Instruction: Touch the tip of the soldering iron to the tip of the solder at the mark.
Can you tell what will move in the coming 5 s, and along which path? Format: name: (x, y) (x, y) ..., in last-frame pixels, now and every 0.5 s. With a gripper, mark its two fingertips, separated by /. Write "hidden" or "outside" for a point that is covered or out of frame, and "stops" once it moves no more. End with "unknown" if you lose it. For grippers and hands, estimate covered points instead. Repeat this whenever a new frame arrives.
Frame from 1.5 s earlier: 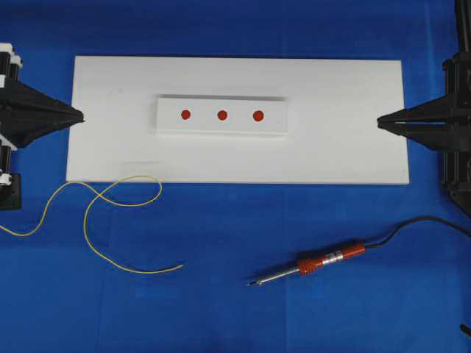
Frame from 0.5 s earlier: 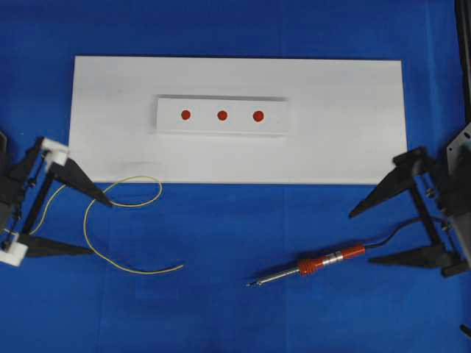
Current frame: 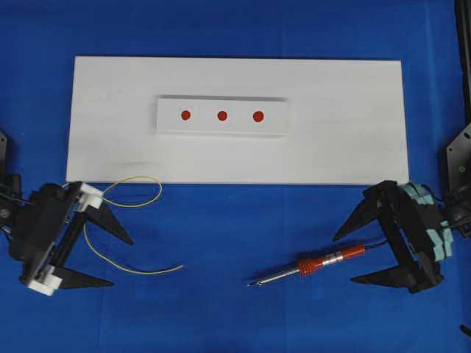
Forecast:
yellow solder wire: (94, 219) (95, 218) (96, 218) (95, 218) (94, 213) (93, 192) (96, 178) (96, 171) (97, 171) stops
red-handled soldering iron: (311, 265) (311, 265) (311, 265) (316, 272) (321, 258) (316, 191) (306, 114) (285, 103) (283, 102) stops
robot's left gripper: (129, 240)/(104, 289) (139, 249)/(121, 292) (136, 269)/(134, 273) (138, 272)/(137, 276) (126, 270)/(124, 274) (131, 198)/(131, 203) (136, 130)/(137, 134) (137, 120)/(138, 124) (143, 118)/(144, 122) (158, 119)/(159, 123) (156, 125)/(157, 129)
robot's right gripper: (358, 285)/(338, 234) (336, 289)/(322, 243) (328, 274)/(324, 261) (327, 271)/(325, 265) (335, 262)/(334, 256) (331, 193)/(330, 186) (318, 121)/(319, 115) (297, 112)/(298, 106) stops

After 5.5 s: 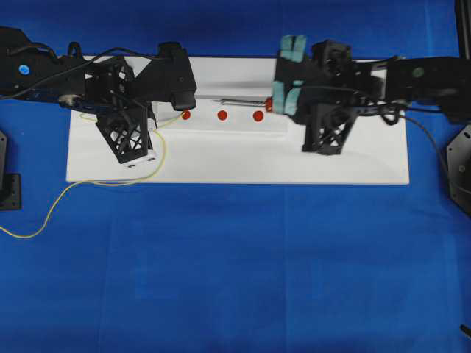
yellow solder wire: (100, 168) (100, 168) (100, 168) (100, 168) (100, 168) (100, 168) (100, 168) (100, 169) (97, 169) (93, 171) (91, 172)
red-handled soldering iron: (274, 105) (262, 109) (251, 113) (241, 116) (241, 116) (241, 116) (241, 116) (241, 116) (243, 116) (255, 112) (265, 108)
robot's left gripper: (155, 126)/(156, 129) (155, 126)/(156, 129) (155, 126)/(156, 130) (155, 126)/(156, 130) (155, 126)/(156, 130) (155, 126)/(156, 130) (154, 126)/(155, 130) (155, 126)/(155, 130) (139, 125)/(140, 129) (122, 124)/(123, 127) (118, 124)/(119, 128)
robot's right gripper: (286, 114)/(288, 108) (262, 119)/(263, 113) (256, 120)/(258, 114) (256, 121)/(257, 115) (256, 121)/(257, 115) (256, 120)/(258, 114) (256, 121)/(257, 115) (256, 121)/(257, 115) (256, 121)/(257, 115) (256, 121)/(257, 115) (284, 115)/(285, 108)

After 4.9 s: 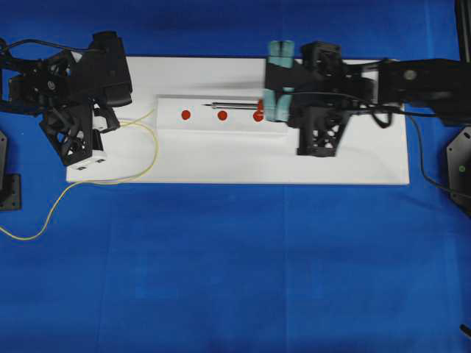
yellow solder wire: (90, 173) (98, 170) (105, 167) (112, 164) stops
red-handled soldering iron: (264, 108) (272, 106) (279, 103) (286, 101) (286, 103) (281, 113) (280, 117) stops
robot's left gripper: (119, 124)/(120, 128) (126, 123)/(127, 127) (184, 125)/(185, 129) (196, 131)/(197, 135) stops
robot's right gripper: (279, 114)/(280, 108) (285, 115)/(286, 108) (295, 109)/(296, 103) (300, 109)/(301, 103) (302, 110)/(303, 104) (297, 121)/(298, 116) stops

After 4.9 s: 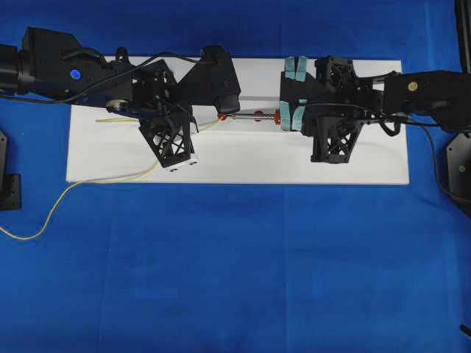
yellow solder wire: (112, 164) (112, 164) (112, 164) (106, 164) (103, 165) (102, 165) (107, 163) (123, 160) stops
red-handled soldering iron: (280, 117) (280, 117) (280, 117) (280, 117) (283, 116) (309, 108) (325, 104) (325, 104) (327, 106) (327, 107) (326, 113)
robot's left gripper: (195, 130)/(196, 134) (195, 130)/(196, 134) (195, 130)/(196, 134) (186, 124)/(187, 128) (167, 120)/(168, 124) (164, 121)/(165, 125) (171, 120)/(172, 124) (225, 131)/(226, 135) (231, 133)/(231, 137) (231, 129)/(232, 133) (230, 129)/(231, 133)
robot's right gripper: (297, 124)/(298, 118) (297, 124)/(298, 118) (297, 124)/(298, 118) (297, 124)/(298, 118) (297, 124)/(298, 118) (326, 116)/(327, 110) (337, 111)/(339, 105) (337, 112)/(339, 105) (339, 113)/(341, 107) (339, 116)/(340, 110) (340, 119)/(341, 113)

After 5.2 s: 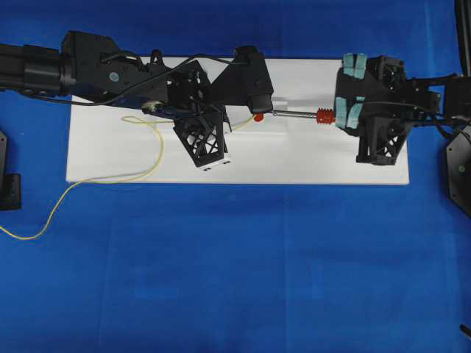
yellow solder wire: (127, 160) (127, 160) (127, 160) (127, 160) (127, 160) (127, 160) (126, 160) (126, 160) (123, 160) (108, 163) (103, 166)
red-handled soldering iron: (326, 116) (323, 118) (320, 119) (318, 120) (318, 120) (318, 120) (318, 120) (318, 120) (318, 120) (319, 119) (334, 106)
robot's left gripper: (230, 129)/(231, 133) (230, 130)/(231, 133) (230, 130)/(231, 133) (232, 130)/(233, 133) (231, 130)/(232, 134) (231, 131)/(232, 134) (231, 131)/(232, 134) (231, 131)/(232, 134) (227, 127)/(228, 130) (178, 118)/(179, 122) (167, 119)/(168, 123)
robot's right gripper: (339, 124)/(341, 118) (335, 127)/(336, 122) (332, 127)/(333, 122) (332, 127)/(333, 121) (332, 127)/(333, 121) (332, 127)/(333, 121) (332, 127)/(333, 121) (332, 127)/(333, 121) (332, 127)/(333, 121) (331, 127)/(333, 121) (344, 115)/(345, 109)

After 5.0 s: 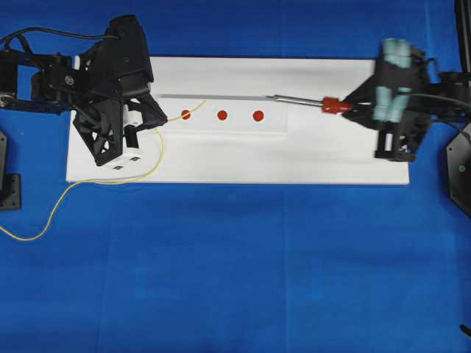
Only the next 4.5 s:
yellow solder wire: (103, 166) (101, 168) (97, 193) (102, 219) stops
red-handled soldering iron: (334, 106) (349, 109) (346, 195) (332, 258) (318, 265) stops
robot's left gripper: (167, 119)/(168, 123) (165, 123)/(165, 127) (152, 214)/(152, 218) (161, 275)/(160, 279) (166, 274)/(166, 278) (169, 254)/(162, 301) (152, 225)/(142, 275) (122, 131)/(113, 186) (64, 101)/(60, 155) (55, 108)/(52, 156)
robot's right gripper: (344, 115)/(346, 109) (360, 116)/(361, 110) (359, 205)/(358, 198) (345, 261)/(343, 255) (330, 266)/(328, 260) (329, 292)/(319, 246) (339, 260)/(326, 208) (386, 165)/(385, 107) (406, 140)/(412, 89) (385, 163)/(386, 115)

